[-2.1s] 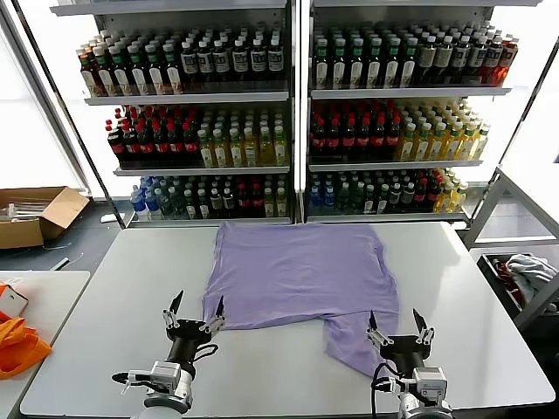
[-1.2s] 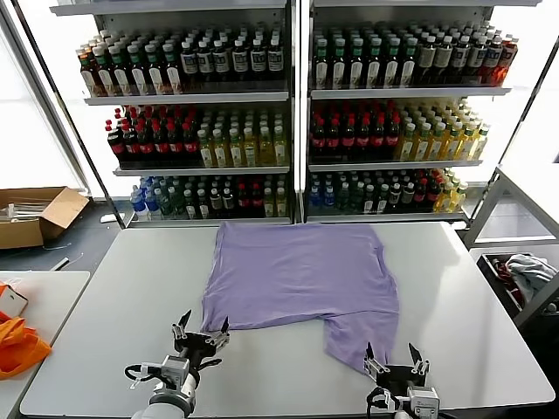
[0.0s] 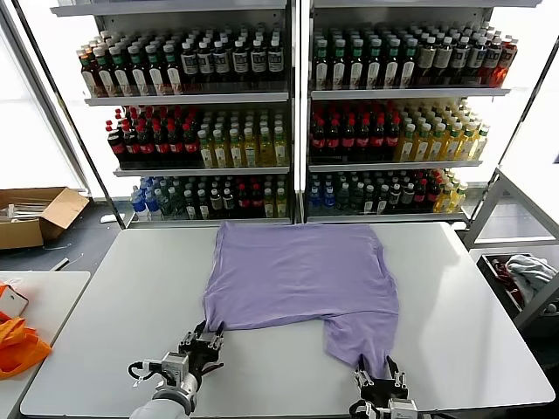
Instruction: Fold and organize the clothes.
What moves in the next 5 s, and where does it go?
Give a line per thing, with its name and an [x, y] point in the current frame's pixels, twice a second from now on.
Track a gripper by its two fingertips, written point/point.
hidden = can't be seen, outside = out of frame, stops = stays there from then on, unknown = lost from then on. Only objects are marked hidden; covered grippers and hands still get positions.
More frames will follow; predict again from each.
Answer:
purple T-shirt: [304, 281] [304, 280] [304, 278] [302, 267] [301, 260] stops
robot's left gripper: [206, 325]/[221, 326] [218, 327]/[220, 328] [218, 311]/[220, 311] [215, 287]/[217, 288] [218, 266]/[220, 266] [222, 259]/[224, 260] [212, 258]/[226, 260] [199, 264]/[230, 267] [195, 272]/[227, 275] [194, 275]/[225, 278] [202, 278]/[221, 280]
robot's right gripper: [387, 364]/[366, 363] [381, 352]/[378, 352] [384, 321]/[381, 321] [387, 283]/[384, 283] [382, 259]/[380, 259] [379, 253]/[372, 253] [384, 252]/[359, 250] [402, 266]/[369, 262] [410, 282]/[376, 279] [410, 287]/[376, 284] [402, 290]/[376, 288]

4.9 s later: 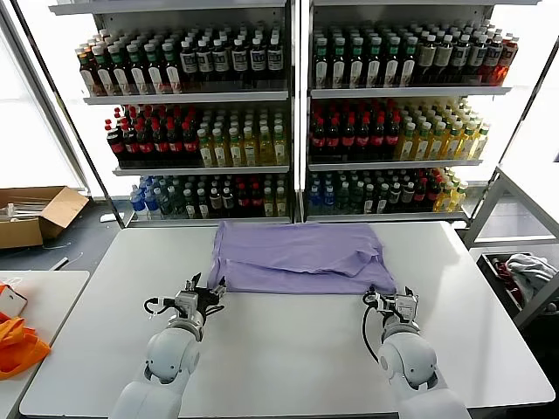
purple T-shirt: [300, 258] [300, 258] [300, 271] [299, 284] [299, 297] [300, 318] stops
robot's left gripper: [200, 275]/[222, 278] [212, 286]/[216, 287] [218, 294]/[219, 294] [206, 300]/[208, 300] [186, 332]/[188, 332] [185, 365]/[187, 365] [173, 355]/[197, 358] [170, 331]/[210, 336] [175, 315]/[213, 321] [190, 286]/[223, 293] [190, 264]/[220, 269]
robot's right gripper: [404, 290]/[374, 287] [390, 293]/[381, 292] [384, 295]/[382, 295] [390, 299]/[387, 298] [400, 343]/[397, 343] [406, 368]/[399, 368] [424, 363]/[392, 363] [423, 327]/[384, 329] [408, 292]/[373, 295] [384, 251]/[353, 251] [361, 233]/[332, 234]

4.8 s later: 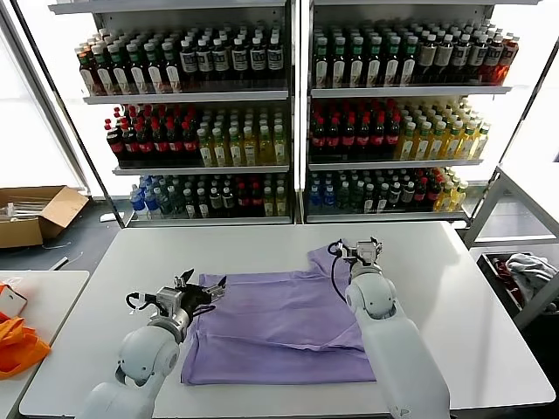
purple T-shirt: [300, 322] [300, 322] [300, 322] [300, 322] [300, 322] [299, 323] [298, 323] [297, 320] [297, 328] [298, 339] [299, 342]
robot's left gripper: [193, 270]/[224, 276] [188, 262]/[217, 266] [184, 267]/[213, 269] [189, 271]/[218, 275] [198, 279]/[218, 281] [210, 281]/[214, 282] [214, 276]/[215, 277] [207, 269]/[209, 270] [207, 283]/[208, 284] [209, 303]/[211, 303] [213, 317]/[215, 317]
robot's right gripper: [368, 235]/[339, 236] [356, 237]/[328, 238] [355, 247]/[328, 248] [356, 253]/[329, 253] [352, 256]/[330, 256] [346, 260]/[340, 260] [348, 254]/[345, 254] [352, 237]/[350, 237] [366, 261]/[364, 260] [382, 292]/[379, 292] [385, 313]/[383, 312]

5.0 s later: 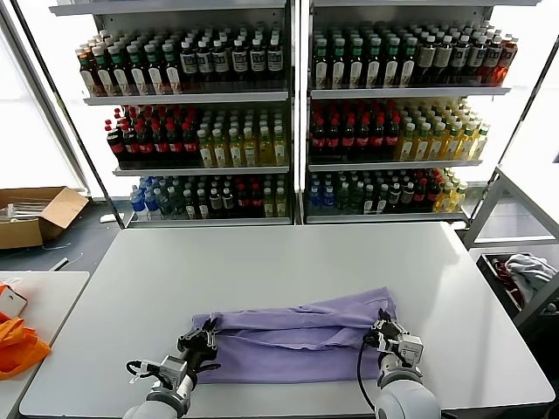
purple T-shirt: [299, 342] [299, 342] [299, 343] [299, 343] [299, 343] [299, 343] [293, 342] [220, 336] [157, 330] [148, 328] [159, 328]
robot's left gripper: [213, 317]/[215, 317] [207, 319]/[209, 319] [204, 322]/[211, 324] [181, 309]/[210, 314] [176, 326]/[213, 328] [183, 338]/[210, 338] [196, 340]/[201, 340] [136, 314]/[139, 314] [25, 278]/[29, 279] [121, 290]/[124, 291] [183, 298]/[186, 299]
robot's right gripper: [385, 313]/[383, 312] [385, 318]/[382, 317] [388, 314]/[379, 313] [405, 290]/[372, 286] [406, 286]/[367, 283] [404, 286]/[365, 283] [407, 282]/[369, 279] [408, 278]/[368, 275] [407, 279]/[368, 276] [416, 286]/[375, 282] [423, 299]/[380, 294]

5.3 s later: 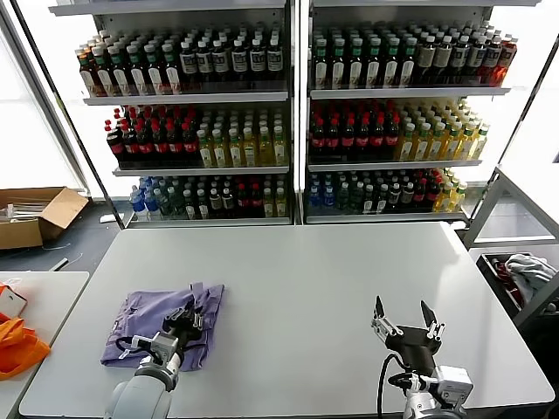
purple T-shirt: [162, 328] [162, 328] [162, 328] [162, 328] [162, 328] [163, 328] [161, 328] [118, 319] [75, 307] [135, 310] [167, 312]
robot's left gripper: [195, 299]/[201, 300] [209, 301]/[233, 307] [156, 277]/[193, 279] [111, 296]/[149, 296] [109, 311]/[144, 309] [111, 323]/[143, 318] [127, 325]/[138, 322] [90, 315]/[93, 314] [24, 270]/[28, 270] [157, 280]/[160, 281] [240, 288]/[244, 289]
robot's right gripper: [422, 304]/[379, 298] [416, 306]/[373, 301] [404, 304]/[364, 300] [402, 305]/[362, 302] [403, 307]/[363, 304] [403, 307]/[363, 303] [404, 305]/[364, 302] [403, 303]/[363, 299] [404, 305]/[364, 301] [408, 315]/[369, 309] [404, 318]/[365, 313]

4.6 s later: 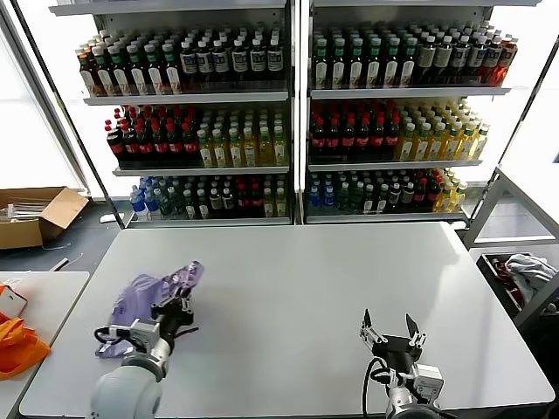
purple T-shirt: [147, 311] [173, 312] [198, 313] [214, 313] [214, 313] [214, 313] [226, 310] [257, 301] [280, 297] [291, 294] [291, 294]
robot's left gripper: [183, 284]/[186, 285] [246, 286]/[255, 287] [236, 271]/[265, 273] [174, 273]/[211, 272] [145, 288]/[183, 284] [134, 290]/[173, 285] [134, 293]/[173, 287] [143, 292]/[181, 287] [155, 291]/[193, 286] [160, 293]/[197, 289] [162, 296]/[199, 292]
robot's right gripper: [407, 317]/[368, 311] [403, 318]/[363, 313] [374, 309]/[338, 304] [313, 290]/[282, 287] [290, 290]/[261, 289] [275, 297]/[256, 297] [270, 299]/[266, 299] [306, 289]/[304, 289] [354, 279]/[341, 280] [348, 290]/[317, 294] [342, 303]/[310, 304]

